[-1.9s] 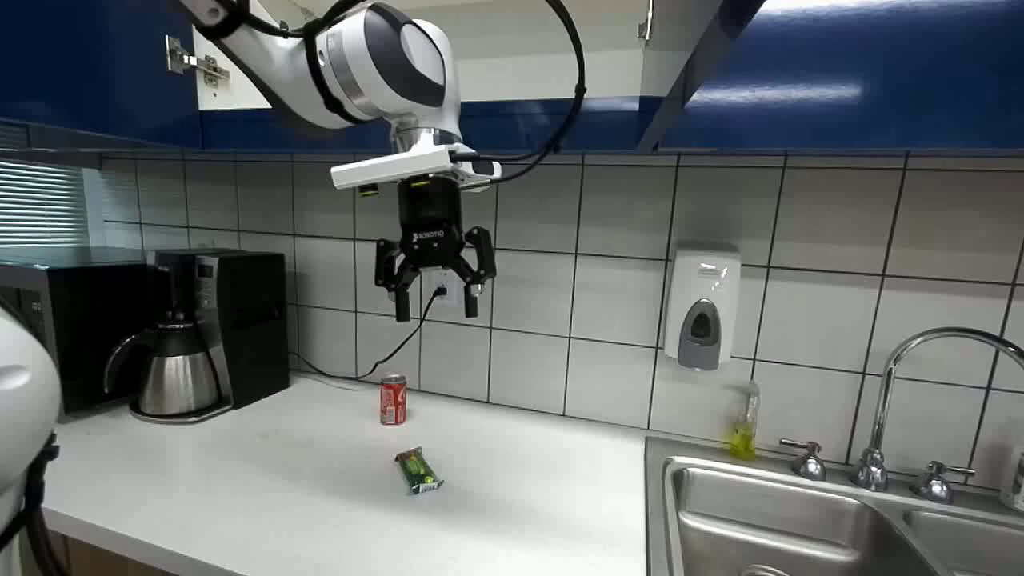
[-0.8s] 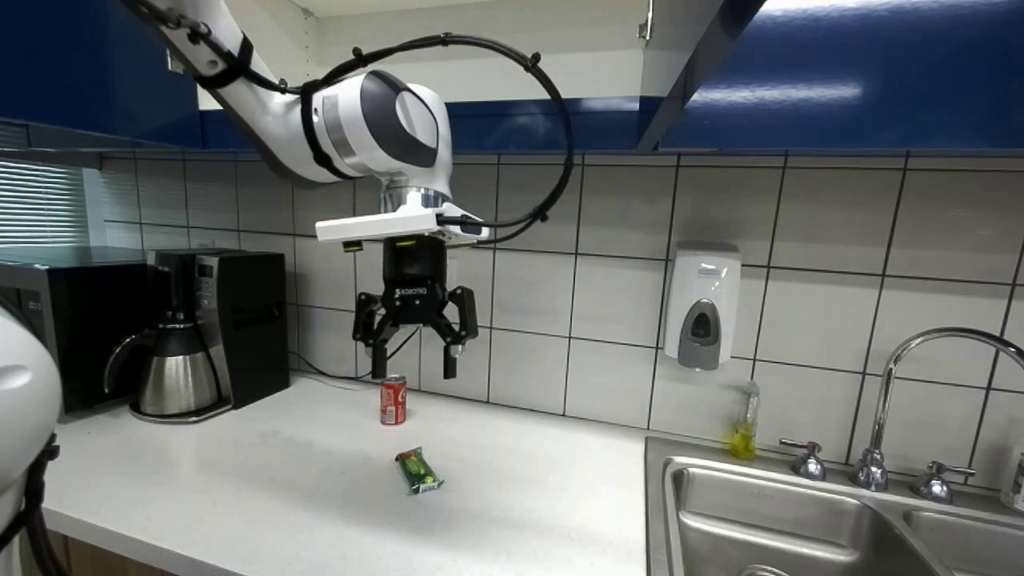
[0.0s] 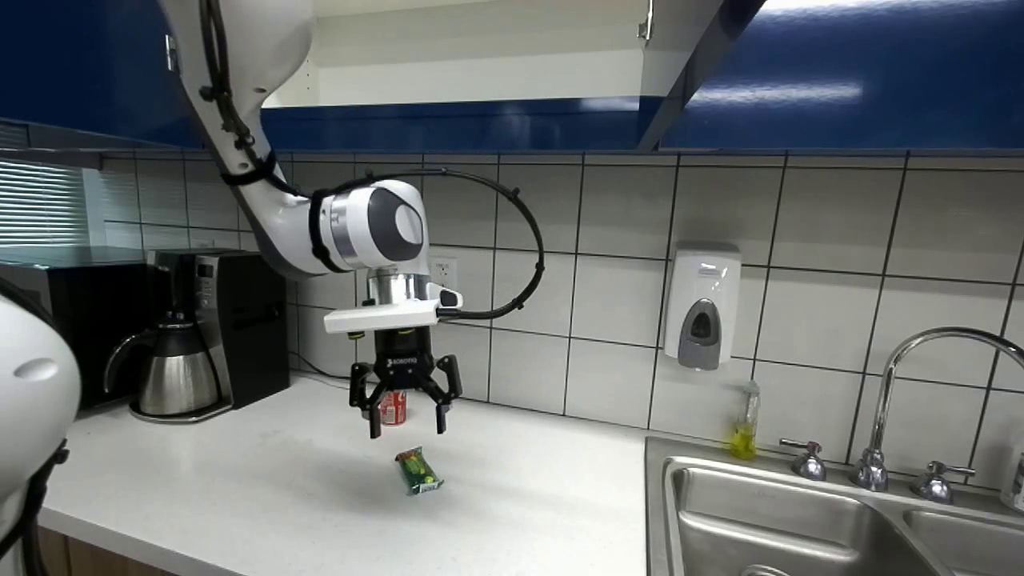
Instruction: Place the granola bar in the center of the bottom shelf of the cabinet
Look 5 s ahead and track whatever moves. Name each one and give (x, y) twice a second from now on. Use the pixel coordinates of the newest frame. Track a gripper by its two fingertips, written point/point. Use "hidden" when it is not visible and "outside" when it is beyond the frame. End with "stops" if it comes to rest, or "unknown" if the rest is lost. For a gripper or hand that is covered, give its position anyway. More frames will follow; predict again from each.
green granola bar: (419, 470) (419, 470) (419, 470) (419, 470) (419, 470) (420, 470) (421, 470) (421, 468) (422, 455) (422, 434) (418, 426)
gripper: (440, 432)/(379, 438) (443, 435)/(389, 442) (453, 441)/(402, 450) (449, 456)/(401, 469) (446, 460)/(399, 474) (444, 462)/(400, 477) (430, 474)/(408, 481) (430, 475)/(408, 480) (435, 462)/(412, 466) (436, 436)/(414, 438) (432, 431)/(408, 432)

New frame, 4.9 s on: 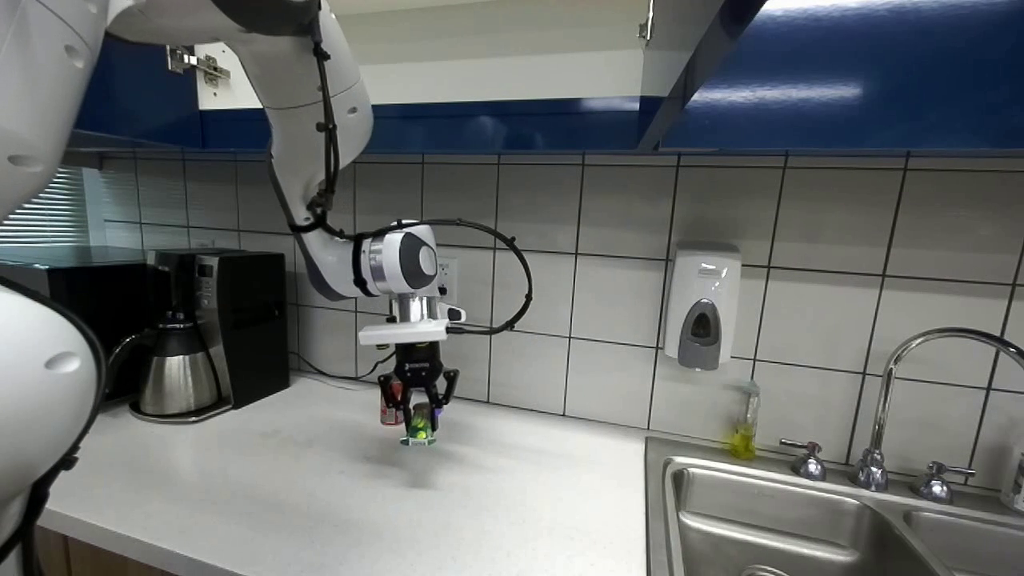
green granola bar: (419, 424) (414, 433) (392, 446) (369, 439) (356, 394) (354, 327) (355, 256) (362, 173) (363, 110) (361, 59) (363, 23)
gripper: (433, 430)/(411, 432) (429, 438)/(405, 439) (413, 454)/(385, 454) (389, 450)/(360, 450) (379, 401)/(348, 402) (364, 337)/(330, 338) (376, 263)/(342, 266) (383, 180)/(351, 185) (382, 112)/(351, 118) (379, 57)/(349, 63) (382, 24)/(353, 31)

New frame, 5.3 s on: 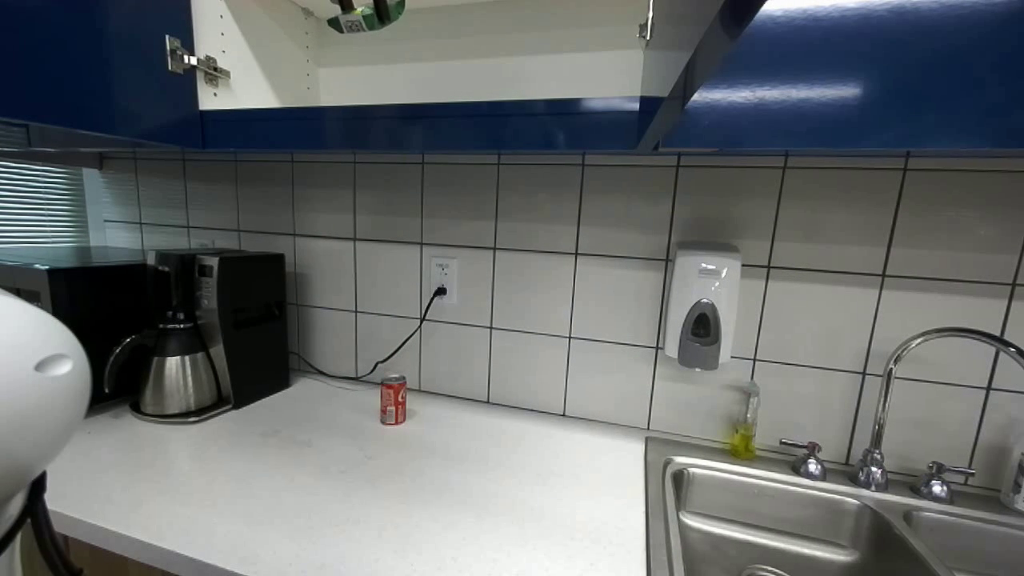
green granola bar: (366, 14) (383, 19) (391, 33) (397, 49) (402, 58) (407, 67) (412, 81) (413, 91) (412, 98) stops
gripper: (386, 21)/(358, 28) (398, 28)/(373, 33) (407, 41)/(384, 45) (409, 58)/(387, 61) (414, 67)/(393, 69) (419, 74)/(399, 77) (424, 88)/(404, 90) (427, 97)/(408, 99) (435, 102)/(407, 105) (446, 102)/(406, 107) (453, 97)/(413, 102)

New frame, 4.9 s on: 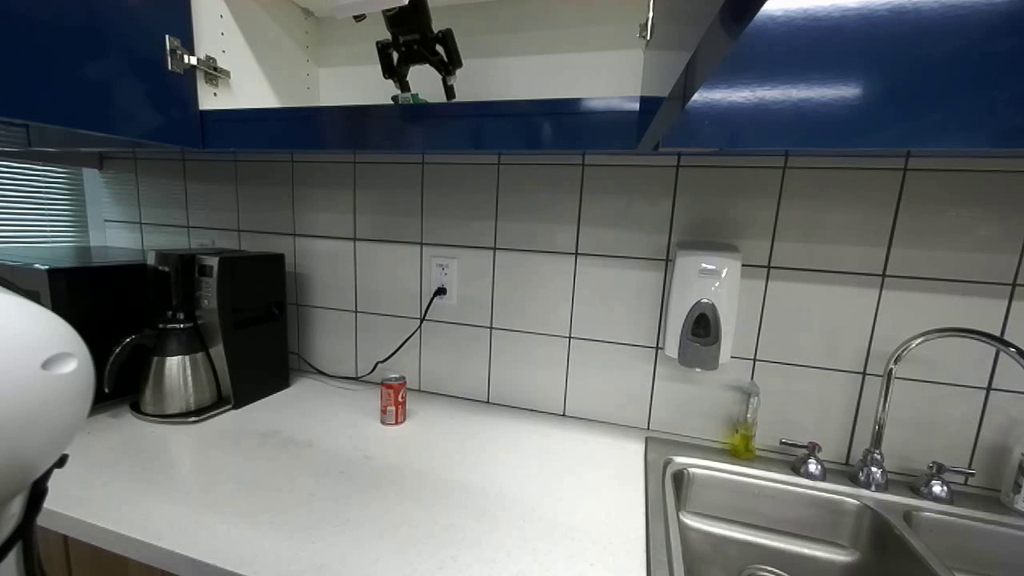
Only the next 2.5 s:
gripper: (451, 99)/(411, 104) (455, 93)/(414, 98) (450, 89)/(409, 94) (446, 74)/(403, 79) (437, 52)/(390, 59) (419, 58)/(368, 66)

